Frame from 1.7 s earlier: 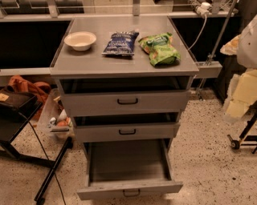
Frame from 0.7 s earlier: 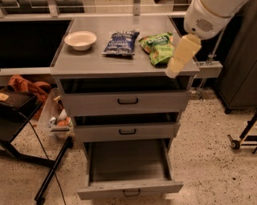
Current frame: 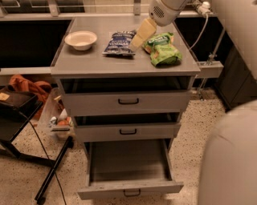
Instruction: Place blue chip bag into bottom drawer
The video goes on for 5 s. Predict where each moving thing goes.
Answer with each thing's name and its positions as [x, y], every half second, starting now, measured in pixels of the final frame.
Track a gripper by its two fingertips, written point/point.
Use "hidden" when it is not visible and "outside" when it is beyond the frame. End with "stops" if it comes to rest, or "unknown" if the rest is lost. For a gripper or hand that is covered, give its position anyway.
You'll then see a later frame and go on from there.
robot gripper: [132, 49]/[154, 24] [127, 49]/[150, 25] [123, 48]/[145, 26] [116, 48]/[140, 29] [103, 48]/[133, 33] [94, 50]/[130, 38] [92, 50]/[132, 42] [91, 49]/[133, 45] [95, 50]/[131, 47] [104, 47]/[126, 46] [110, 43]/[124, 43]

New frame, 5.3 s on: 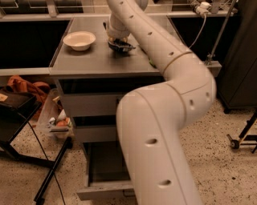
blue chip bag: [119, 38] [132, 15] [144, 1] [138, 18] [135, 44] [131, 51] [122, 71] [120, 103] [121, 128] [121, 144] [124, 147]
robot gripper: [112, 41]/[124, 41] [124, 16]/[132, 15] [137, 1]/[144, 0] [129, 20]/[136, 17] [131, 53]/[136, 48] [127, 60]/[133, 55] [120, 82]/[124, 77] [117, 114]/[121, 110] [118, 138]/[122, 134] [119, 155]/[123, 151] [121, 156]/[124, 153]

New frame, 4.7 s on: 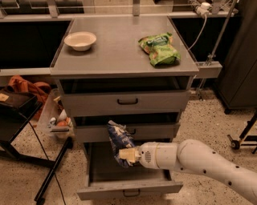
blue chip bag: [122, 144] [125, 148] [132, 154] [136, 159] [133, 160] [129, 163] [126, 164] [124, 165] [122, 167] [121, 168] [119, 170]
robot gripper: [120, 155]/[123, 151] [122, 157]/[125, 153] [128, 162]/[131, 158] [132, 166]/[135, 163] [129, 166]/[132, 163] [126, 167]/[128, 164] [124, 167]/[126, 164] [122, 168]/[125, 165] [120, 170]/[123, 166] [121, 168]/[124, 167] [122, 166]/[125, 168]

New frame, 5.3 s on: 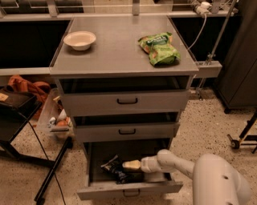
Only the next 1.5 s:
robot gripper: [123, 165]/[126, 169] [134, 162]/[136, 166] [148, 160]/[150, 163] [158, 158]/[160, 161]

